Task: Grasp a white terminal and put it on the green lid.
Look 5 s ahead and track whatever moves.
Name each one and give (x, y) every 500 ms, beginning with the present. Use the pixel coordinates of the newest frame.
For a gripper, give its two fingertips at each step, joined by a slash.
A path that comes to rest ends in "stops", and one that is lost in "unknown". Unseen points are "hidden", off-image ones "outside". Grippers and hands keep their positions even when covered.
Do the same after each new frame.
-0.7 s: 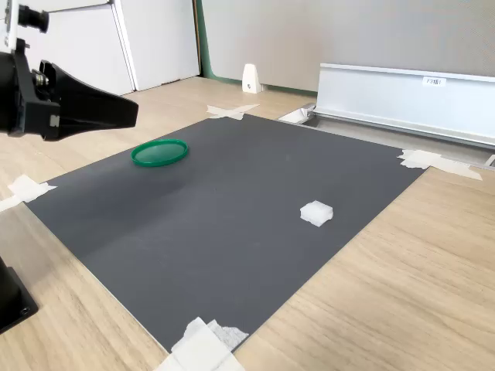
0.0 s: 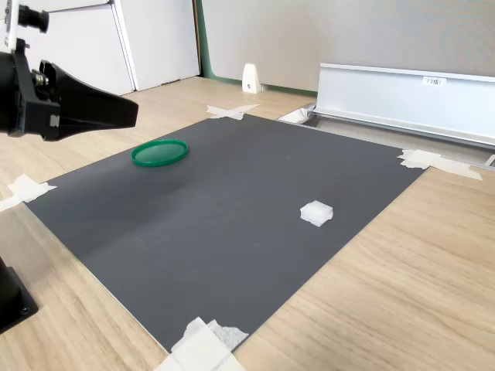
gripper: (130, 111)/(130, 111) (130, 111)/(130, 111) (128, 108)/(128, 108) (116, 53)/(116, 53) (175, 14)/(175, 14) (201, 65)/(202, 65) (219, 85)/(274, 93) (268, 58)/(331, 79) (285, 100)/(349, 116) (281, 163)/(339, 186) (288, 191)/(343, 218)

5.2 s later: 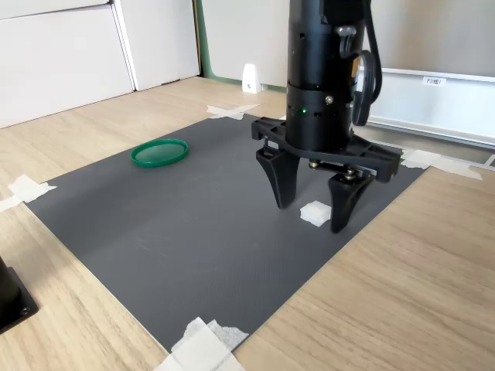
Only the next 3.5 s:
white terminal block: (316, 213) (310, 213) (284, 200) (230, 165) (175, 131) (156, 131) (159, 144) (159, 147)
gripper: (286, 199)/(340, 227) (303, 203)/(331, 216) (285, 164)/(313, 170) (175, 70)/(199, 69) (140, 100)/(161, 97) (146, 139)/(167, 136) (146, 141)/(167, 137) (136, 113)/(175, 105)

